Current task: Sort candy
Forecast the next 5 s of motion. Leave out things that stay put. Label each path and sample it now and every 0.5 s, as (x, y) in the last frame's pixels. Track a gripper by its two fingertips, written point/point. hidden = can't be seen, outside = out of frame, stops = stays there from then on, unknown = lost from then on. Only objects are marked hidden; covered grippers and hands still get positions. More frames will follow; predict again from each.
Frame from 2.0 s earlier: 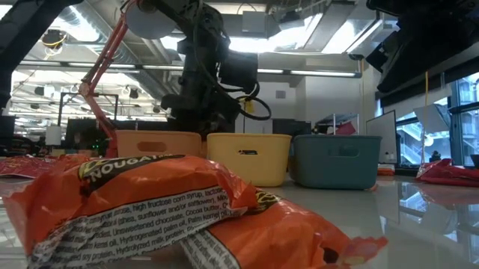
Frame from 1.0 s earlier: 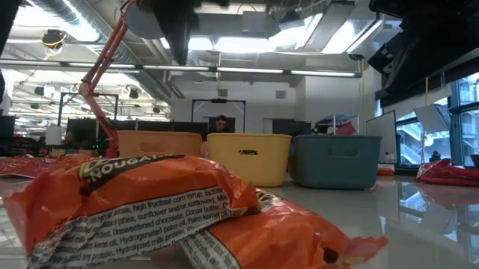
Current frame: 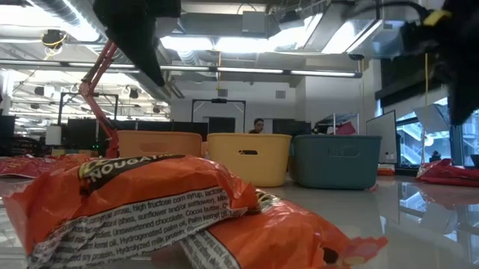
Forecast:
red candy packet: (452, 173) (452, 173) (452, 173) (448, 166) (441, 154) (421, 128) (361, 88) (333, 106) (329, 122) hidden hidden
robot's left gripper: (163, 86)/(162, 84) (166, 88)/(164, 86) (166, 88)/(164, 87) (166, 88)/(163, 87) (166, 88)/(164, 87) (166, 88)/(164, 86) (169, 80)/(166, 78) (161, 73)/(154, 71) stops
robot's right gripper: (457, 124)/(456, 124) (470, 133)/(471, 134) (448, 154)/(458, 153) (457, 175)/(466, 171) (458, 174)/(459, 174) (395, 116)/(395, 116) (342, 57)/(342, 57) (317, 99)/(317, 99) (322, 112)/(322, 112) (317, 111)/(325, 122) (344, 77)/(347, 84)

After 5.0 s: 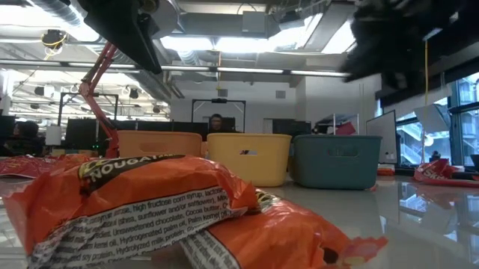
pink candy pouch: (453, 179) (453, 179) (453, 179) (453, 179) (453, 179) (452, 178) (439, 170) (386, 115) (333, 59) (328, 90) (323, 121)
robot's left gripper: (159, 73)/(152, 69) (161, 71)/(155, 68) (166, 67)/(160, 63) stops
robot's right gripper: (344, 77)/(347, 84) (425, 130)/(433, 133) (420, 157)/(427, 157) (421, 168)/(416, 168) (415, 169)/(410, 168) (426, 183)/(423, 182) (408, 159)/(408, 159) (375, 92)/(376, 92) (336, 36)/(336, 36) (325, 78)/(325, 78) (320, 94)/(320, 94)

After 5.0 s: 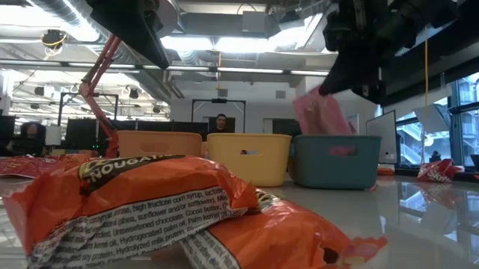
pink candy pouch: (323, 121) (323, 127) (324, 135) hidden hidden hidden hidden hidden hidden hidden hidden
robot's left gripper: (166, 67)/(160, 63) (166, 67)/(160, 63) (166, 67)/(160, 63) (166, 67)/(160, 63) (165, 68)/(160, 63) (164, 68)/(159, 64) (154, 81)/(152, 76) (104, 106)/(105, 106) (99, 111)/(102, 113) (75, 128)/(79, 131) (89, 138)/(93, 141)
robot's right gripper: (320, 94)/(320, 94) (322, 105)/(322, 105) (322, 121)/(322, 122) (323, 127)/(328, 132) (325, 113)/(332, 121) (325, 45)/(331, 59) outside/(359, 9) (376, 45)/(372, 58) (380, 40)/(373, 55) (380, 35)/(373, 51) (380, 34)/(373, 51)

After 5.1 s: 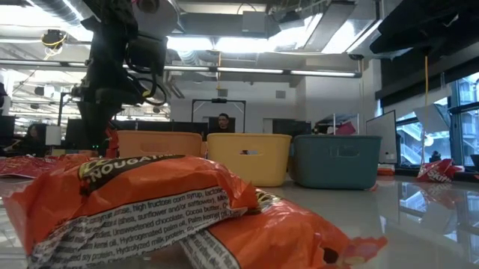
orange candy packet: (73, 162) (73, 162) (73, 162) (70, 164) (70, 146) (129, 103) (203, 94) (239, 109) (249, 140) (251, 150) (251, 155)
robot's left gripper: (92, 139)/(97, 141) (91, 140)/(96, 142) (71, 157)/(76, 158) (64, 164)/(66, 165) (68, 142)/(68, 142) (129, 92)/(129, 92) (209, 77)/(209, 77) (244, 130)/(244, 130) (250, 149)/(250, 149) (253, 144)/(252, 148) (231, 88)/(231, 88)

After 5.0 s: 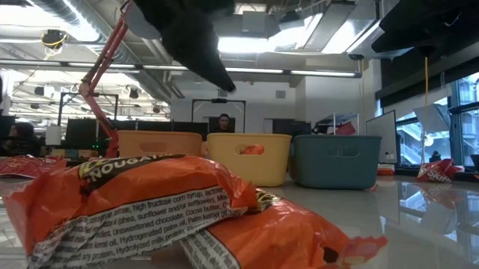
dark red candy packet: (21, 167) (21, 167) (21, 167) (21, 167) (18, 166) (18, 167) (15, 167) (13, 167) stops
small red candy packet: (49, 164) (49, 164) (49, 164) (49, 164) (51, 168) (54, 169) (62, 169) (70, 168) (75, 168) stops
robot's left gripper: (231, 88)/(231, 88) (123, 89)/(120, 88) (70, 133)/(65, 134) (52, 161)/(44, 161) (54, 166)/(48, 165) (50, 165)/(49, 165) (50, 145)/(50, 145) (98, 101)/(98, 101) (116, 94)/(115, 93) (99, 142)/(92, 139) (87, 173)/(81, 171)
robot's right gripper: (382, 31)/(375, 50) (377, 31)/(371, 49) (375, 31)/(370, 49) (375, 31)/(370, 48) (375, 31)/(370, 49) (376, 31)/(370, 49) (377, 32)/(371, 49) (377, 33)/(371, 50) (377, 33)/(371, 50) (379, 48)/(372, 63) (380, 57)/(374, 71)

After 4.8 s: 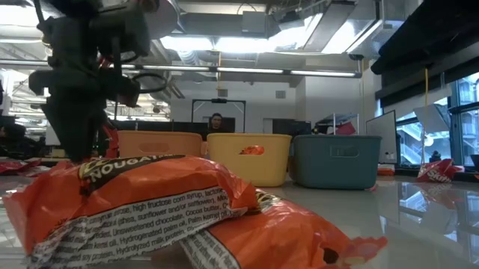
small red candy packet: (75, 168) (75, 164) (98, 137) (148, 111) (170, 132) (164, 140) (159, 149) hidden hidden hidden hidden
robot's left gripper: (84, 165)/(77, 163) (76, 177)/(71, 175) (75, 141)/(75, 141) (156, 92)/(156, 91) (159, 148)/(159, 148) (166, 151)/(165, 150) (165, 151)/(164, 150) (165, 139)/(167, 135) (163, 122)/(165, 118) (116, 100)/(112, 96) (83, 82)/(76, 79)
robot's right gripper: (381, 58)/(374, 72) (380, 57)/(374, 71) (380, 57)/(374, 71) (380, 57)/(374, 71) (380, 56)/(374, 71) (381, 57)/(374, 71) (381, 56)/(374, 71) (381, 56)/(374, 71) (381, 56)/(374, 71) (354, 34)/(349, 52) (331, 43)/(330, 59)

